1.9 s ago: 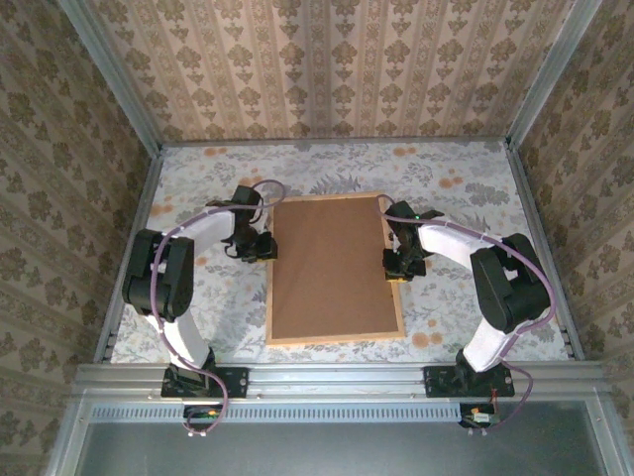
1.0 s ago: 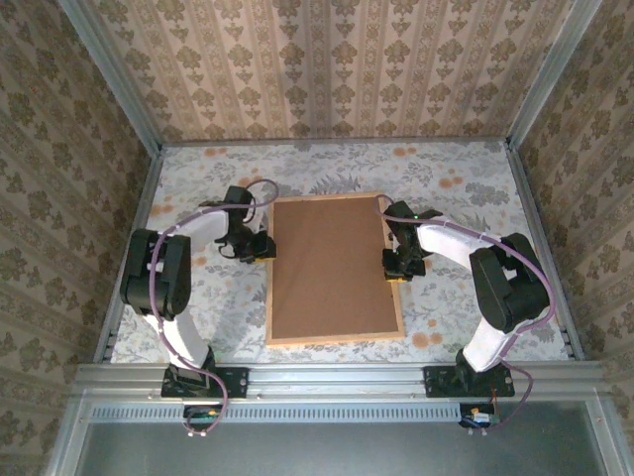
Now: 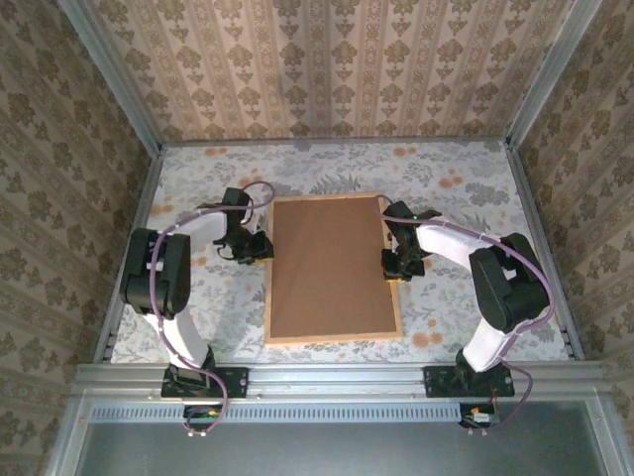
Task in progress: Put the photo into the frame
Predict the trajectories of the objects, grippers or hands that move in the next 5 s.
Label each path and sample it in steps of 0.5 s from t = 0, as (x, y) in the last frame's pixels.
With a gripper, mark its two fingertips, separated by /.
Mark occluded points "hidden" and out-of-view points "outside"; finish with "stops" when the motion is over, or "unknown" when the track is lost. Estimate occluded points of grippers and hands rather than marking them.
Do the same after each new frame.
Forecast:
robot's left gripper: (267, 260)/(272, 259) (268, 259)/(274, 257) (269, 259)/(274, 258) (270, 258)/(277, 258) (270, 259)/(280, 260) (271, 259)/(282, 261) (271, 259)/(284, 259) (271, 259)/(285, 258) (274, 253)/(288, 251) stops

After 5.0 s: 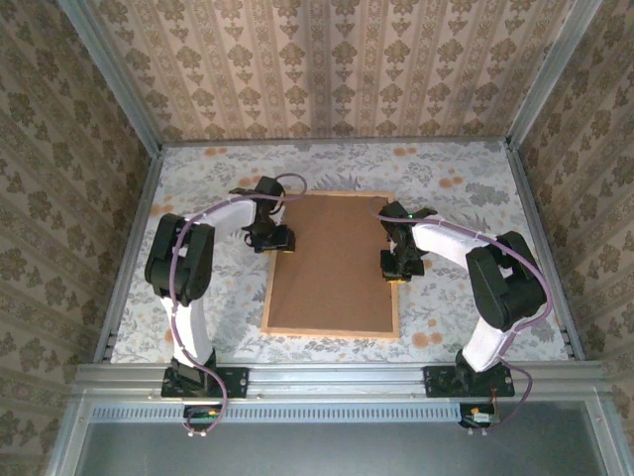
robot's left gripper: (273, 252)/(290, 251) (258, 257)/(280, 253) (257, 292)/(270, 289) (258, 298)/(275, 296) (259, 293)/(278, 291) (246, 278)/(265, 272) (254, 280)/(272, 274) (262, 264)/(278, 260) (267, 263)/(274, 261) (271, 260)/(274, 259) (274, 257)/(276, 257)
robot's right gripper: (392, 281)/(394, 281) (389, 281)/(391, 281) (389, 281)/(391, 281) (381, 276)/(396, 276) (340, 282)/(362, 270) (311, 332)/(324, 303) (317, 328)/(327, 301) (319, 327)/(328, 300) (319, 327)/(328, 299) (320, 323)/(327, 299) (321, 320)/(325, 302)

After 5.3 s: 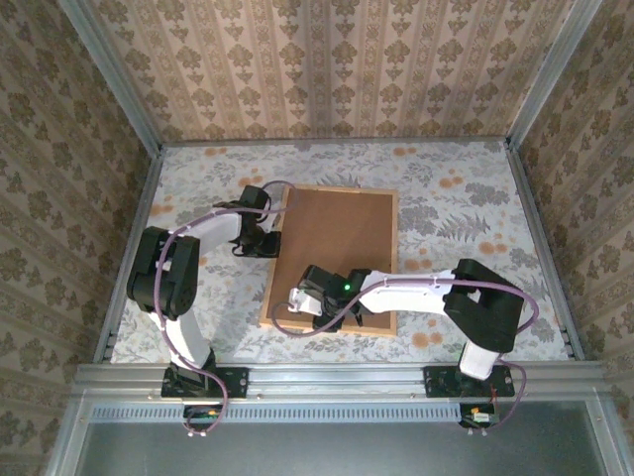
robot's right gripper: (321, 320)/(323, 303) (321, 320)/(323, 300) (330, 316)/(335, 290) (356, 322)/(359, 296) (358, 326)/(360, 301) (359, 322)/(359, 305) (359, 320)/(358, 310) (358, 319)/(357, 313) (357, 318)/(356, 312) (358, 316)/(358, 303) (345, 300)/(347, 291)

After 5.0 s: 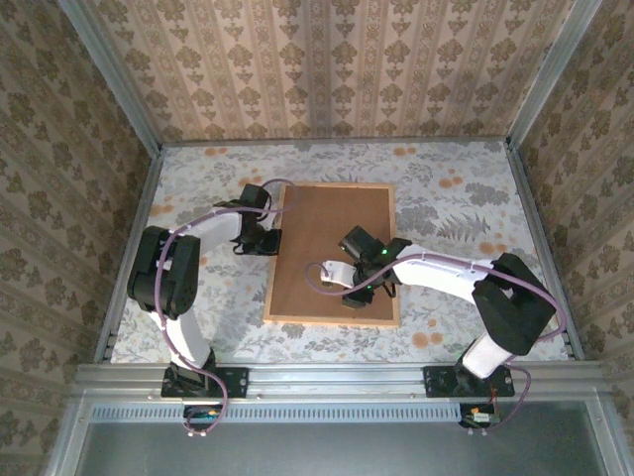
robot's left gripper: (274, 253)/(275, 253) (274, 253)/(275, 253) (274, 253)/(275, 253) (274, 253)/(275, 253) (273, 254)/(273, 254) (271, 257)/(272, 257) (270, 261)/(271, 261) (270, 262)/(270, 262) (269, 261)/(270, 261) (264, 260)/(273, 258) (257, 253)/(272, 248)
robot's right gripper: (345, 300)/(347, 291) (352, 312)/(352, 301) (353, 313)/(353, 302) (354, 315)/(353, 303) (354, 316)/(351, 304) (355, 311)/(355, 298) (328, 308)/(333, 293) (298, 321)/(304, 307) (296, 323)/(301, 309) (327, 272)/(339, 262) (383, 256)/(398, 258)

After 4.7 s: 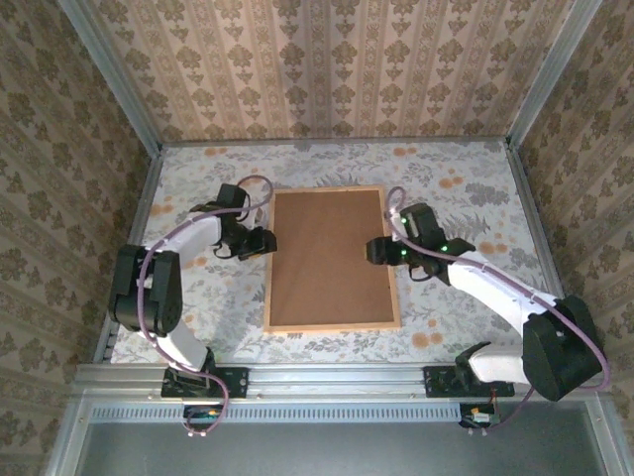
robot's left gripper: (260, 254)/(274, 251) (257, 255)/(271, 250) (254, 262)/(268, 258) (261, 290)/(269, 288) (264, 296)/(269, 294) (264, 296)/(271, 295) (265, 297)/(271, 296) (267, 299)/(273, 298) (267, 300)/(275, 300) (262, 290)/(277, 289) (239, 256)/(256, 250)
robot's right gripper: (367, 251)/(384, 248) (385, 263)/(396, 265) (388, 264)/(392, 265) (388, 264)/(391, 265) (388, 264)/(391, 264) (388, 264)/(392, 265) (388, 264)/(392, 265) (389, 265)/(391, 265) (389, 265)/(391, 265) (390, 265)/(392, 266) (401, 263)/(402, 263)

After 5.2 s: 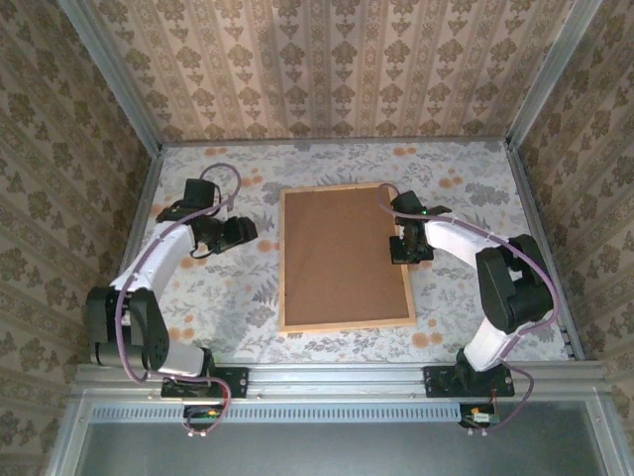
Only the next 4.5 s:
robot's left gripper: (237, 243)/(253, 236) (269, 211)/(279, 208) (277, 211)/(284, 208) (279, 213)/(286, 211) (283, 212)/(289, 211) (284, 211)/(292, 211) (284, 211)/(294, 212) (284, 214)/(299, 213) (256, 202)/(272, 197) (260, 209)/(276, 203)
robot's right gripper: (403, 259)/(404, 259) (403, 260)/(403, 260) (403, 260)/(403, 260) (403, 260)/(403, 260) (404, 261)/(404, 261) (404, 261)/(404, 261) (404, 261)/(404, 261) (408, 260)/(408, 260) (410, 250)/(410, 250) (407, 245)/(418, 245)

